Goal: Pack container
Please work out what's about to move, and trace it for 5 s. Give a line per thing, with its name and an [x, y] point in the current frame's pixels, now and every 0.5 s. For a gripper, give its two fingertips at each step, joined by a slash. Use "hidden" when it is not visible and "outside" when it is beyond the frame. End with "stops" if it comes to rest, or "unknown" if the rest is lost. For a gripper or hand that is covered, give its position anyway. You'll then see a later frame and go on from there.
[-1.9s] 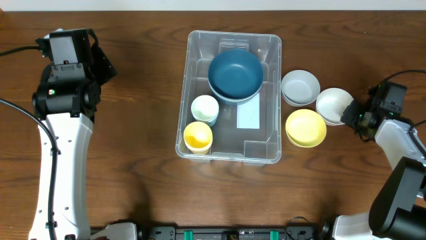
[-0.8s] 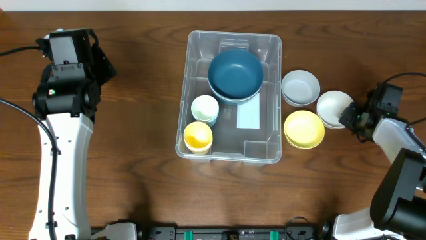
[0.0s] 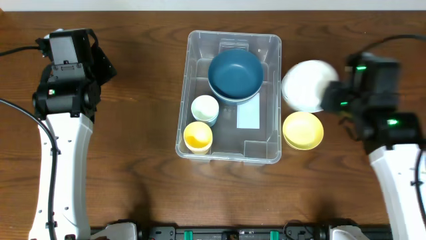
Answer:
small white bowl: [310, 86] [273, 108] [248, 123] [242, 129] [239, 132] [239, 132] [239, 132] [239, 132] [242, 132] stops
small yellow bowl: [303, 131] [303, 131] [303, 131] [303, 131] [303, 131] [303, 131] [303, 130] [302, 128] [275, 129] [248, 130] [245, 133]
robot's right gripper: [323, 88]/[323, 88] [264, 108]/[266, 108] [264, 109]/[279, 105] [329, 98]/[353, 105] [314, 120]/[339, 128] [312, 123]/[330, 129] [318, 132]/[320, 133] [335, 120]/[335, 120] [297, 90]/[297, 90] [250, 106]/[265, 103] [307, 77]/[330, 80]

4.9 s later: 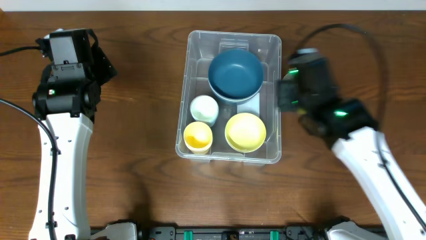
small grey bowl: [300, 88] [300, 88] [300, 88] [300, 88] [300, 88] [301, 89] [307, 91] [310, 93] [310, 93] [330, 74] [285, 87]
robot's right gripper: [285, 84]/[306, 84] [338, 76]/[361, 84] [311, 85]/[330, 91] [303, 93]/[322, 99] [303, 92]/[322, 98] [308, 94]/[317, 96] [323, 98]/[324, 99] [322, 97]/[328, 99] [325, 98]/[325, 98] [351, 78]/[351, 78] [302, 82]/[302, 82]

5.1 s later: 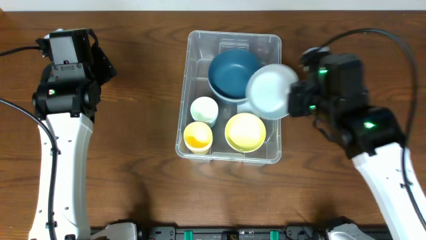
small grey bowl: [272, 91] [245, 119] [245, 125] [246, 131] stops
robot's right gripper: [287, 88]/[287, 88] [261, 108]/[267, 106] [260, 97]/[287, 90] [313, 96]/[362, 91] [371, 170]/[425, 163] [384, 209]/outside [399, 230]/outside [327, 190]/[367, 167] [287, 166]/[318, 145] [276, 162]/[304, 145] [270, 158]/[298, 145]

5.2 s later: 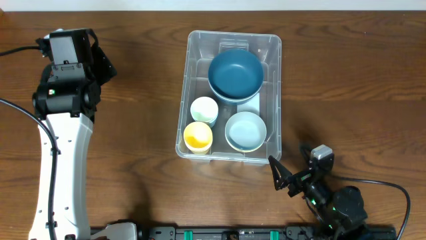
robot's left gripper: [60, 82]/[95, 62] [60, 82]/[95, 62] [60, 82]/[95, 62] [60, 82]/[95, 62] [60, 82]/[95, 62] [60, 82]/[95, 62] [60, 82]/[95, 62] [60, 82]/[95, 62] [60, 82]/[95, 62] [60, 84]/[94, 61] [51, 148]/[86, 121]
robot's right gripper: [270, 156]/[298, 144] [273, 152]/[302, 140] [277, 149]/[309, 138] [277, 149]/[310, 138] [281, 146]/[315, 137] [292, 141]/[327, 137] [317, 134]/[353, 139] [328, 133]/[364, 142] stops

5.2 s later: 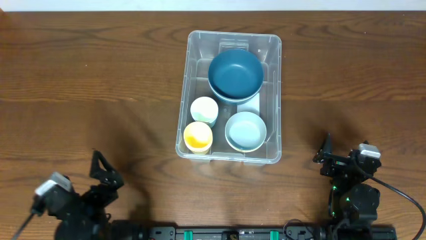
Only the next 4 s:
robot's left gripper: [65, 176]/[97, 152] [89, 164]/[112, 142] [90, 139]/[123, 127] [105, 137]/[141, 133] stops

